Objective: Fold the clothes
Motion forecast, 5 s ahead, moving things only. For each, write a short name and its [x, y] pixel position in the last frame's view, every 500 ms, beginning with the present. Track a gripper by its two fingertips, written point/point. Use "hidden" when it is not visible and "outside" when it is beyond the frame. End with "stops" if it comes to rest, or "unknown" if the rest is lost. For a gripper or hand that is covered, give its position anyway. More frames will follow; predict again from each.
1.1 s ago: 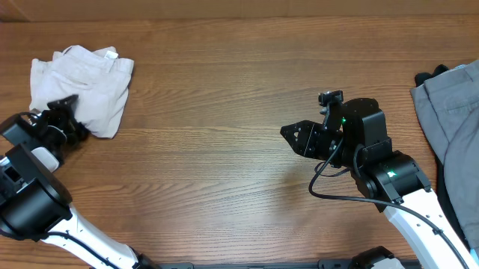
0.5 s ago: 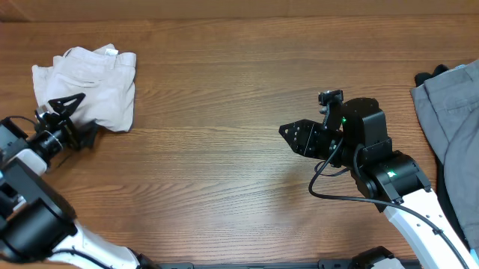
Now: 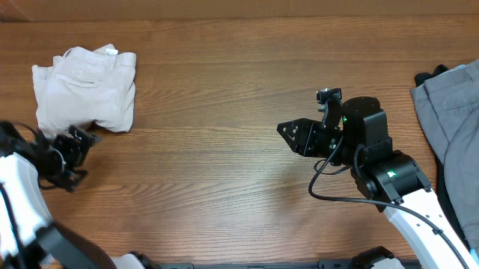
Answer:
robot's left gripper: [85, 168]/[100, 136] [97, 140]/[146, 137] [82, 162]/[135, 158] [80, 163]/[133, 158] [80, 163]/[133, 158] [81, 163]/[133, 158] [81, 163]/[133, 158] [81, 163]/[133, 158] [75, 152]/[129, 146] [95, 138]/[146, 140] [117, 156]/[160, 157]
robot's right gripper: [278, 128]/[286, 129] [296, 107]/[316, 102] [289, 109]/[328, 98] [295, 127]/[334, 118] [366, 142]/[418, 133] [320, 158]/[356, 148] [313, 170]/[347, 157] stops

